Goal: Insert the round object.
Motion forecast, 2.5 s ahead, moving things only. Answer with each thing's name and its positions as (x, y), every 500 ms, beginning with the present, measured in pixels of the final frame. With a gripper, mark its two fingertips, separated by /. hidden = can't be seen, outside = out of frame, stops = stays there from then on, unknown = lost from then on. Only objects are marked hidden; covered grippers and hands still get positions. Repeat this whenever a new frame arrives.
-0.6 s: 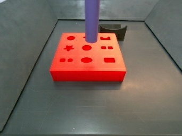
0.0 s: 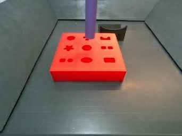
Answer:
purple cylinder peg: (91, 14) (89, 20) (87, 25) (86, 31) (86, 35) (86, 40)
robot gripper: outside outside (80, 7)/(93, 7) (80, 12)/(93, 12) (80, 18)/(93, 18) (80, 25)/(92, 24)

